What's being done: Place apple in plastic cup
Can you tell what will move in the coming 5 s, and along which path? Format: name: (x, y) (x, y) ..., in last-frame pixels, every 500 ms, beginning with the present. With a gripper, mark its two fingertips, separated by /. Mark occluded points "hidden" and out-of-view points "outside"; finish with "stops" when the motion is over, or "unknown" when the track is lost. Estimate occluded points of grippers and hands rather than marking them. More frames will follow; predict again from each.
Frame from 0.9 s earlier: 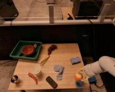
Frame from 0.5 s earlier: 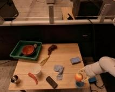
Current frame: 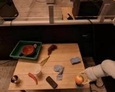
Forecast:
red-yellow apple: (79, 80) (81, 82) (80, 81) (80, 82) stops
robot's right gripper: (80, 77)/(80, 76) (83, 82)/(80, 75) (87, 87)/(79, 72) (86, 86)/(78, 71) stops

